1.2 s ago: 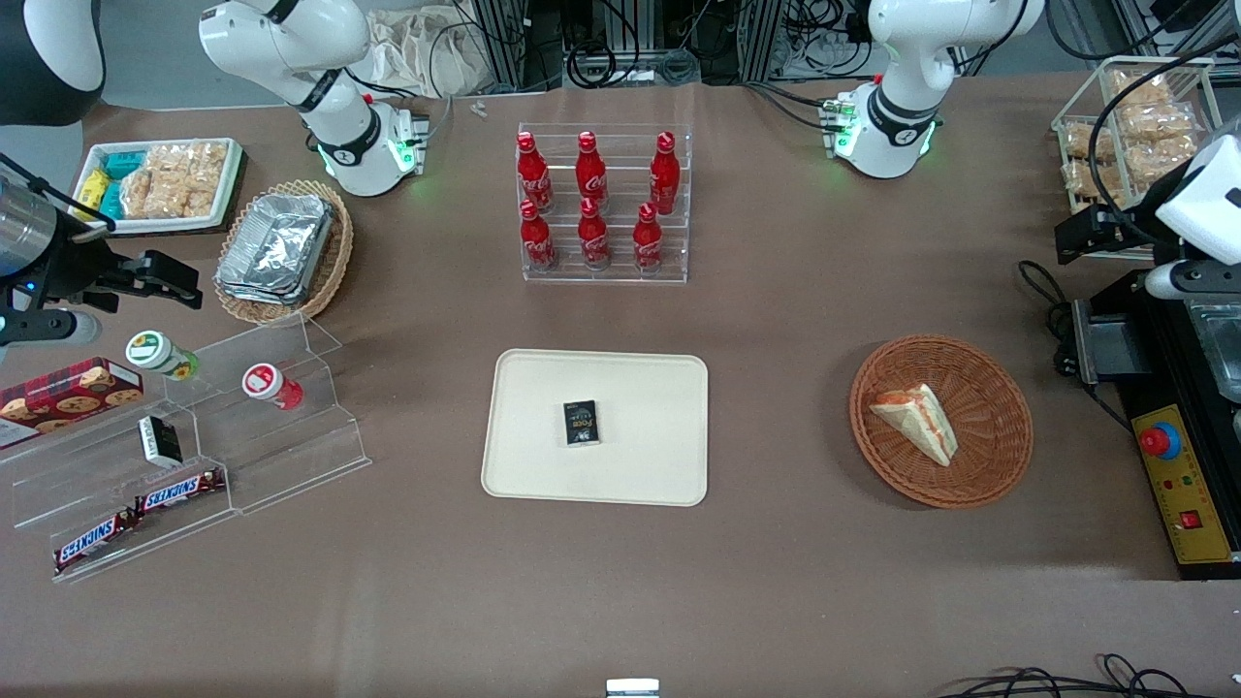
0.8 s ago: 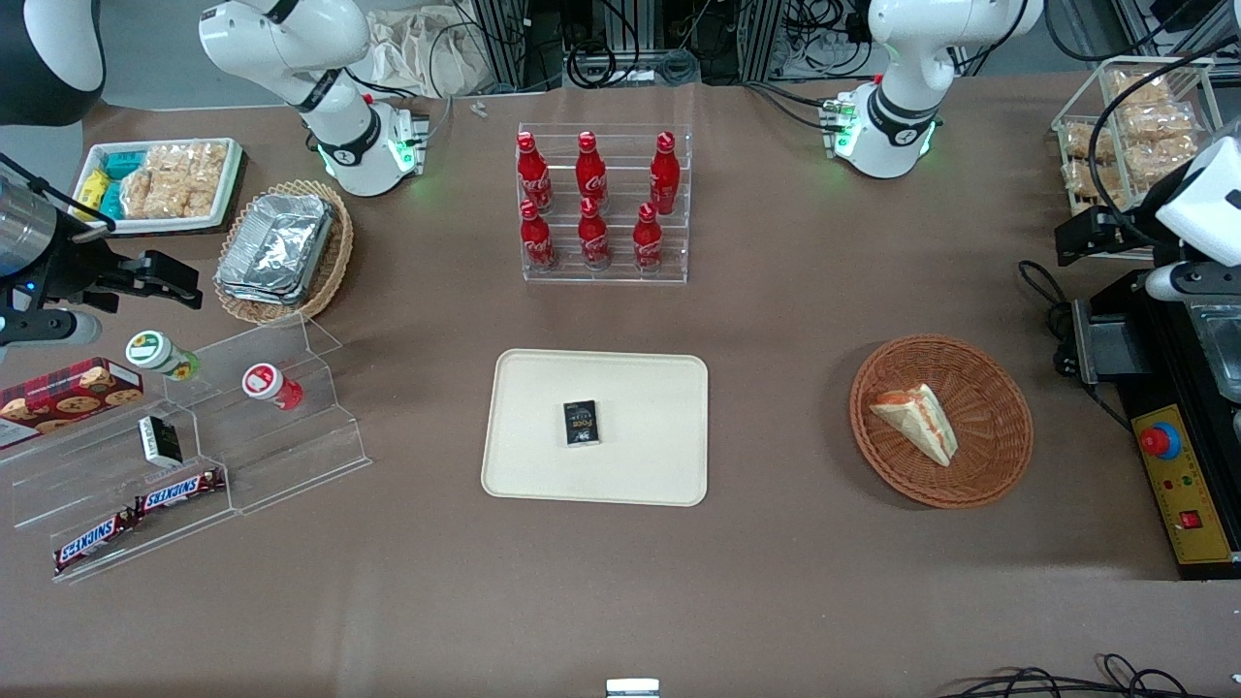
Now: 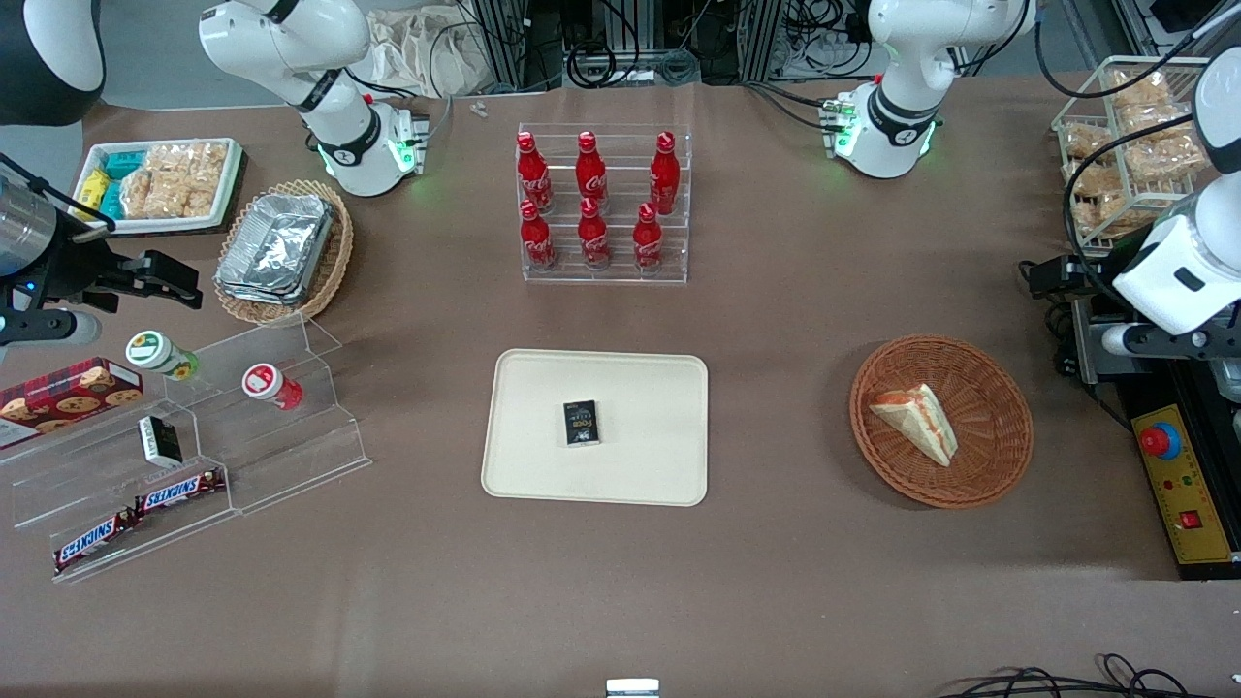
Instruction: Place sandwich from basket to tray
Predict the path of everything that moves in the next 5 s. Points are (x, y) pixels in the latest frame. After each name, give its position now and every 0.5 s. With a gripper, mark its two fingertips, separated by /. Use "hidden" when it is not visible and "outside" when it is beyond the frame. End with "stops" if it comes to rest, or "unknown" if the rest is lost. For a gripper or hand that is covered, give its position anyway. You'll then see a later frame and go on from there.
wrapped triangular sandwich: (919, 421) (919, 421) (919, 421) (919, 421) (919, 421) (936, 406) (966, 378) (990, 358) (878, 354) (753, 385) (691, 402)
right gripper: (1026, 281)/(1049, 273) (988, 315)/(1011, 308) (950, 382)/(971, 370) (934, 398)/(953, 385) (917, 413)/(935, 399) (931, 405)/(948, 389) (970, 375)/(986, 358) (1000, 351)/(1015, 333) (872, 350)/(893, 341) (740, 381)/(766, 380) (678, 401)/(705, 401)

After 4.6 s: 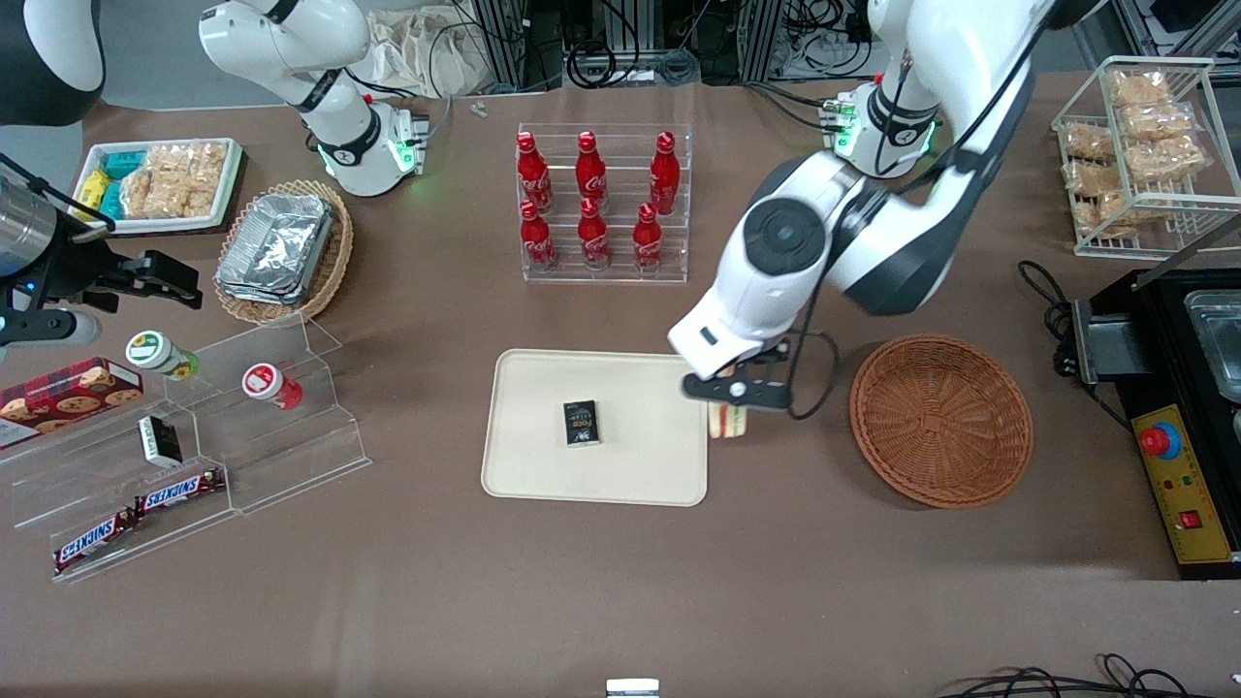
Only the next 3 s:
wrapped triangular sandwich: (727, 396) (680, 405) stops
right gripper: (714, 392)/(741, 392) (667, 404)/(694, 404) (658, 405)/(695, 405) (711, 348)/(748, 352) (875, 269)/(909, 269) (975, 266)/(1005, 259) (1047, 262)/(1070, 252)

